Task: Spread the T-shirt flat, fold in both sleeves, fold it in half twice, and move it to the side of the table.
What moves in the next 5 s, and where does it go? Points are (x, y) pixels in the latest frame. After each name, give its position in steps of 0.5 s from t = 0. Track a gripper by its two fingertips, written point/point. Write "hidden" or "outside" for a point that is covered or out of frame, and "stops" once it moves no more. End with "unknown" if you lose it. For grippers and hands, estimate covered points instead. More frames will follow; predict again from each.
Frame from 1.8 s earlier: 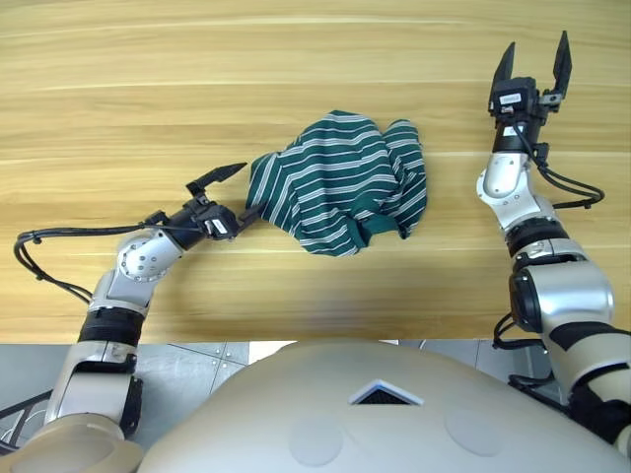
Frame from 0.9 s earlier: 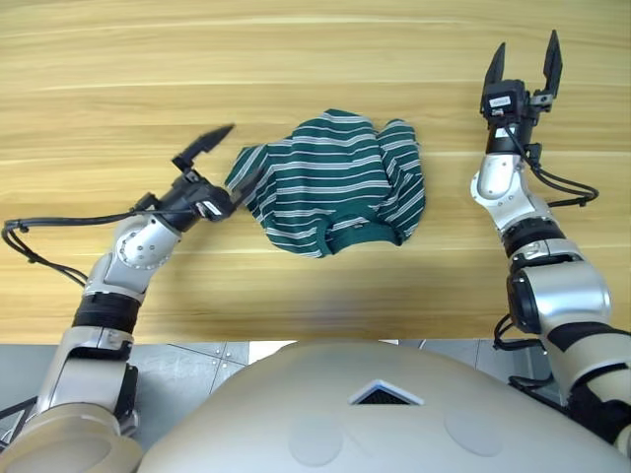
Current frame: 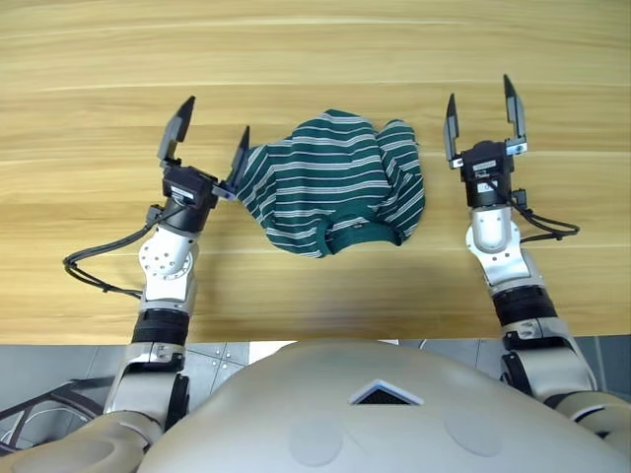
green striped T-shirt: (332, 183) (332, 183) (332, 183) (332, 183) (333, 183) (336, 176) (357, 138) (367, 69) (346, 59) (332, 112) (322, 155)
left gripper: (194, 96)/(248, 125) (247, 186)/(265, 222) (279, 210)/(279, 248) (284, 208)/(281, 239) (284, 217)/(281, 230) (279, 191)/(278, 203) (226, 107)/(232, 122) (170, 27)/(181, 46) outside outside (227, 219)/(224, 228)
right gripper: (453, 93)/(505, 74) (424, 203)/(446, 177) (412, 234)/(426, 205) (409, 228)/(421, 201) (409, 223)/(415, 211) (430, 200)/(434, 191) (510, 107)/(520, 97) (590, 15)/(607, 2) outside outside (426, 232)/(428, 225)

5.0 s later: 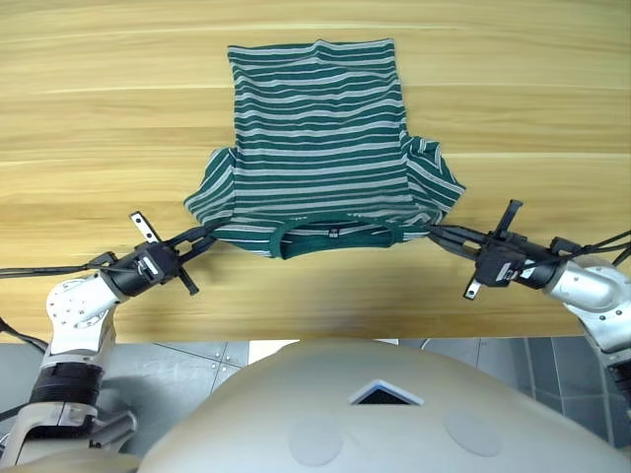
green striped T-shirt: (322, 155) (322, 159) (321, 162) (321, 162) (319, 157) (318, 157) (319, 163) (314, 166) (309, 169) stops
left gripper: (227, 220)/(224, 229) (224, 202)/(233, 220) (222, 185)/(241, 212) (215, 165)/(240, 196) (210, 154)/(236, 184) (216, 157)/(243, 187) (215, 166)/(242, 197) (188, 168)/(217, 196) (160, 169)/(192, 195) (106, 169)/(145, 197) (160, 190)/(182, 220)
right gripper: (426, 234)/(428, 227) (425, 211)/(432, 198) (424, 189)/(436, 169) (430, 173)/(447, 150) (427, 164)/(449, 138) (414, 186)/(435, 159) (407, 214)/(424, 189) (412, 178)/(435, 151) (417, 143)/(446, 113) (399, 125)/(427, 96) (400, 126)/(428, 98)

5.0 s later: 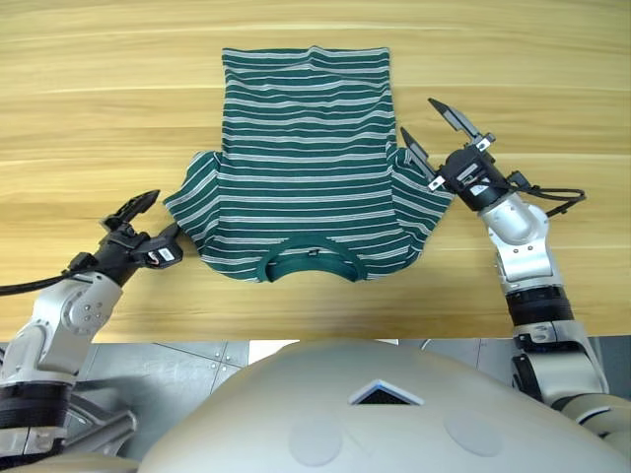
left gripper: (160, 190)/(182, 220) (157, 170)/(171, 199) (164, 179)/(172, 192) (166, 178)/(173, 187) (183, 184)/(187, 192) (190, 182)/(194, 190) (189, 178)/(192, 187) (186, 178)/(189, 186) (183, 177)/(186, 183) (192, 175)/(195, 180) (218, 171)/(221, 175)
right gripper: (400, 126)/(428, 98) (403, 127)/(431, 101) (409, 126)/(438, 100) (412, 128)/(441, 102) (414, 130)/(442, 104) (413, 131)/(442, 105) (413, 132)/(442, 107) (413, 135)/(442, 111) (414, 139)/(442, 116) stops

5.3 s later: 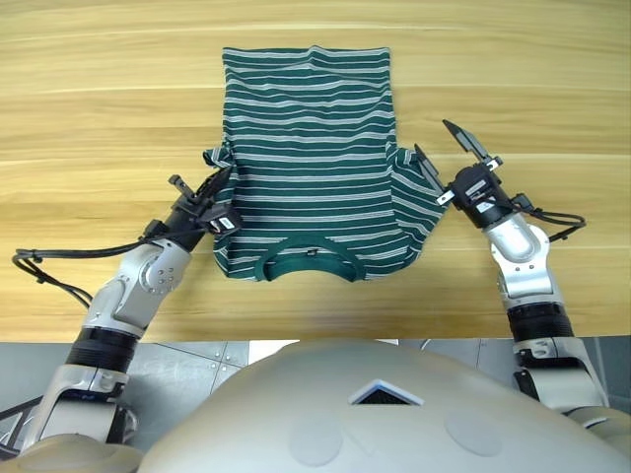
green striped T-shirt: (317, 167) (319, 167) (318, 176) (314, 186) (315, 186) (315, 185) (312, 181) (312, 181) (310, 181) (305, 179) (304, 184)
left gripper: (231, 167)/(234, 170) (248, 173)/(256, 185) (255, 189)/(276, 216) (254, 208)/(279, 238) (262, 222)/(287, 250) (253, 200)/(275, 236) (188, 136)/(229, 172) (184, 141)/(219, 161) (219, 141)/(247, 169) (199, 132)/(230, 159) (133, 101)/(180, 122)
right gripper: (414, 143)/(443, 119) (411, 144)/(439, 120) (408, 145)/(435, 121) (405, 145)/(431, 122) (403, 146)/(430, 122) (403, 144)/(430, 120) (405, 139)/(432, 115) (407, 134)/(435, 110) (404, 133)/(432, 108) (415, 157)/(441, 133) (448, 233)/(461, 213)

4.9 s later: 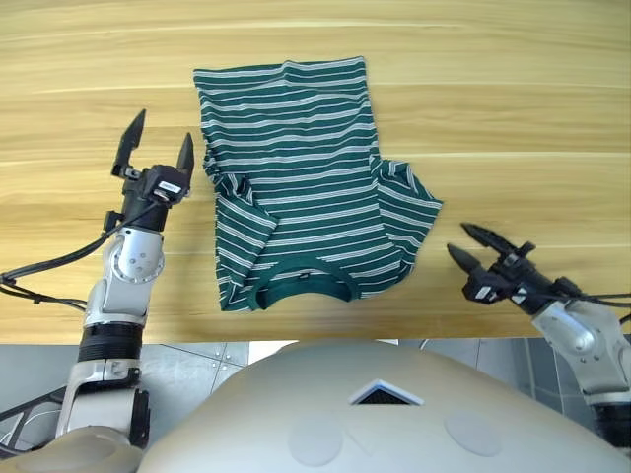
left gripper: (145, 108)/(188, 132) (97, 77)/(154, 93) (98, 80)/(155, 96) (104, 83)/(159, 99) (110, 80)/(167, 96) (115, 84)/(170, 99) (124, 88)/(178, 103) (132, 91)/(184, 107) (142, 92)/(192, 109) (187, 114)/(227, 137) (185, 155)/(215, 184)
right gripper: (447, 243)/(460, 223) (455, 205)/(467, 185) (473, 218)/(484, 198) (431, 211)/(438, 190) (429, 207)/(427, 189) (430, 195)/(428, 185) (411, 200)/(409, 192) (379, 206)/(379, 200) (365, 215)/(370, 203) (359, 223)/(370, 200) (415, 198)/(432, 169)

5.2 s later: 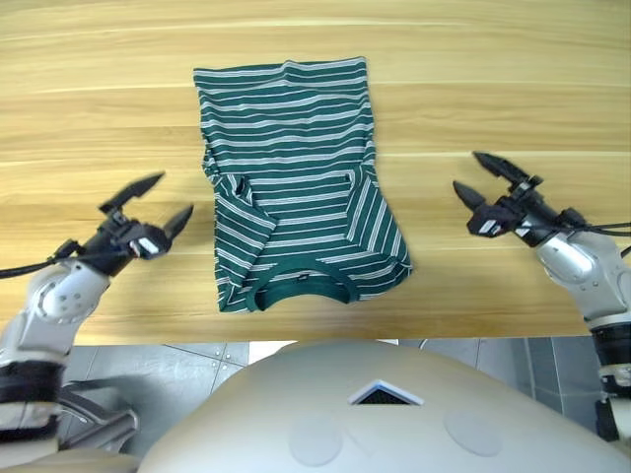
green striped T-shirt: (296, 183) (296, 183) (297, 183) (295, 182) (295, 178) (296, 175) (297, 175) (299, 178) (304, 188) (299, 150) (297, 132)
left gripper: (165, 172)/(193, 204) (206, 221)/(218, 257) (242, 265)/(240, 297) (236, 271)/(235, 285) (235, 260)/(234, 269) (242, 253)/(241, 263) (247, 253)/(246, 263) (246, 260)/(245, 269) (238, 279)/(238, 289) (222, 176)/(226, 187) (213, 120)/(219, 129)
right gripper: (454, 180)/(472, 151) (434, 192)/(446, 164) (422, 203)/(427, 176) (423, 238)/(426, 210) (406, 264)/(405, 235) (392, 269)/(388, 240) (390, 264)/(385, 245) (397, 259)/(392, 250) (415, 257)/(412, 248) (400, 165)/(399, 154) (393, 101)/(393, 89)

